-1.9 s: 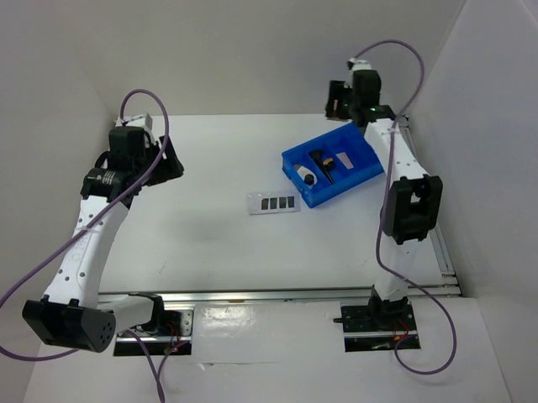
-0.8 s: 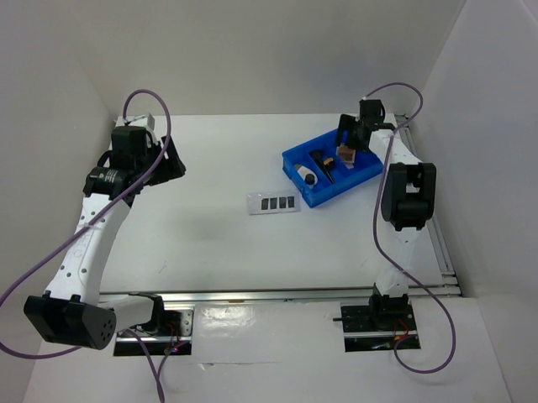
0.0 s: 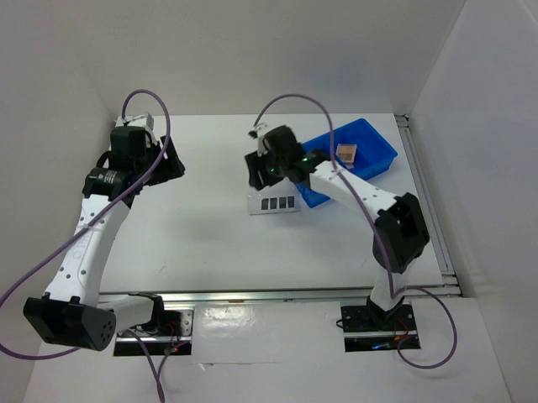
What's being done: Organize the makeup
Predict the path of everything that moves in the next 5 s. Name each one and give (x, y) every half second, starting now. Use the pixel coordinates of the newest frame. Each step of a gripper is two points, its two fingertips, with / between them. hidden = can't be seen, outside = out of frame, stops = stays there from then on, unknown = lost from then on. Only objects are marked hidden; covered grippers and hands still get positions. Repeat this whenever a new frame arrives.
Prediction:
white card of black bobby pins: (273, 202) (273, 204) (274, 203) (276, 201) hidden (257, 162) (277, 182) (285, 204) (281, 211) stops
robot's left gripper: (161, 173)/(183, 166) (159, 173)/(182, 167) (158, 174)/(181, 168) (158, 175)/(181, 168) (157, 174)/(180, 168) (157, 174)/(180, 168) (158, 174)/(181, 168) (159, 174)/(182, 168) (162, 176)/(185, 170) (220, 213)/(234, 209) (257, 217)/(272, 217)
robot's right gripper: (251, 183)/(265, 175) (253, 231)/(267, 215) (247, 212)/(261, 201) (255, 207)/(255, 207) (248, 188)/(248, 188) (263, 141)/(263, 141) (304, 117)/(304, 117) (285, 139)/(287, 139) (280, 208)/(303, 209) (277, 209)/(298, 214) (301, 206)/(320, 214)

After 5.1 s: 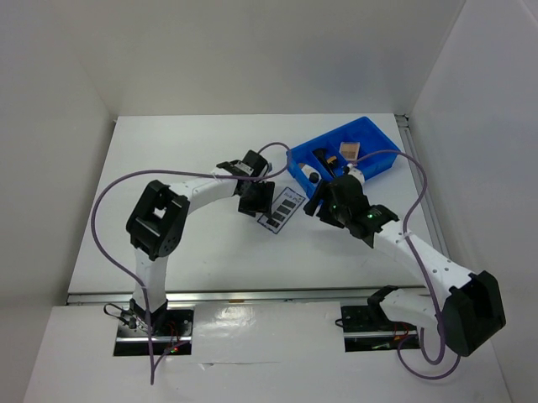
white card of black bobby pins: (282, 211) (282, 210) (283, 210) (284, 210) (284, 210) (284, 210) (280, 212) (269, 217) (259, 222) stops
robot's left gripper: (255, 216)/(270, 217) (256, 216)/(268, 217) (262, 217)/(264, 218) (261, 217)/(261, 217) (252, 220)/(252, 220) (255, 213)/(258, 213) (223, 184)/(226, 184) (215, 187)/(218, 186) (202, 185)/(206, 184) (210, 196)/(213, 195) (229, 221)/(231, 220)
robot's right gripper: (306, 207)/(325, 215) (310, 209)/(329, 217) (310, 209)/(329, 217) (309, 210)/(328, 217) (305, 215)/(325, 222) (298, 235)/(314, 242) (276, 223)/(291, 226) (270, 219)/(274, 219) (243, 234)/(244, 234) (246, 212)/(265, 209) (262, 214)/(283, 218)

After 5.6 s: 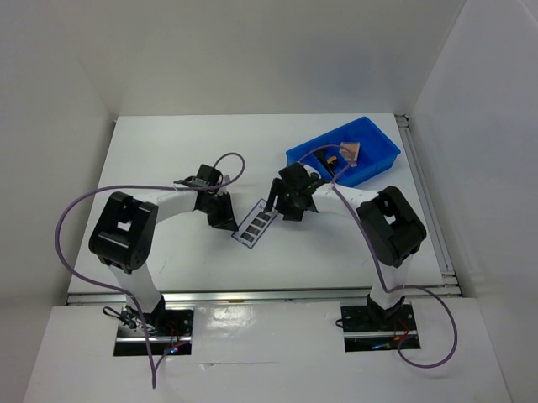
white card of black bobby pins: (255, 223) (255, 222) (254, 219) (253, 217) (253, 217) (249, 217) (244, 215) (242, 213) (238, 212) (238, 213) (243, 217)
robot's left gripper: (236, 229)/(237, 229) (238, 230)/(239, 229) (239, 229)/(240, 229) (239, 230)/(240, 229) (235, 219)/(236, 218) (220, 203)/(222, 202) (201, 188)/(202, 187) (198, 192)/(199, 191) (192, 191)/(193, 190) stops
robot's right gripper: (265, 211)/(284, 218) (259, 206)/(276, 212) (256, 205)/(270, 209) (251, 209)/(264, 212) (262, 209)/(278, 211) (239, 219)/(264, 220) (232, 215)/(257, 215) (229, 215)/(255, 213) (228, 213)/(251, 211) (231, 213)/(247, 211) (239, 216)/(253, 214)

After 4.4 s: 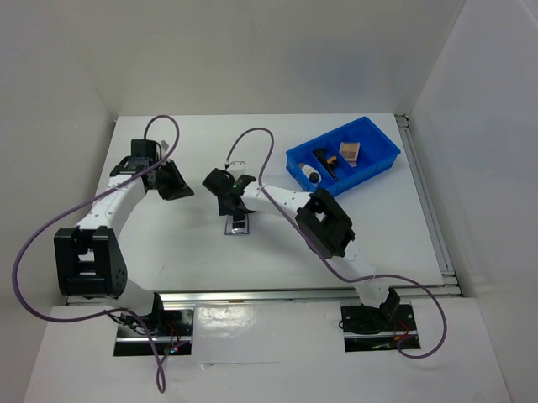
white card of black bobby pins: (237, 212) (242, 216) (270, 176) hidden (358, 116) (383, 121) (378, 134) hidden (375, 138) stops
robot's right gripper: (230, 213)/(248, 211) (236, 214)/(250, 213) (260, 180)/(275, 178) (333, 111)/(348, 111) (353, 118)/(365, 114) (379, 120)/(391, 118) (369, 135)/(390, 130) (371, 119)/(384, 118) (381, 98)/(404, 105) (368, 126)/(385, 134) (365, 125)/(383, 131)

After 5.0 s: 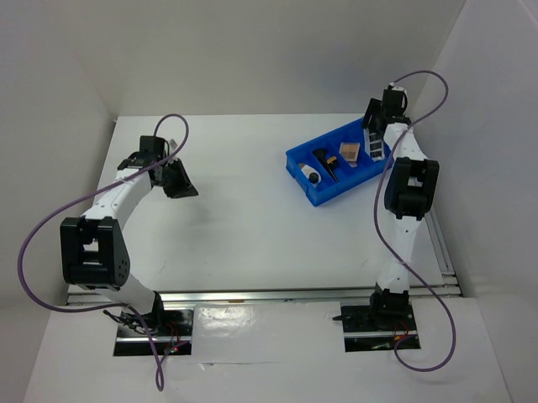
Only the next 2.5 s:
robot's right gripper: (365, 125)/(382, 130) (371, 121)/(371, 121) (369, 120)/(369, 120) (361, 128)/(373, 125) (356, 109)/(372, 108) (335, 110)/(360, 114)

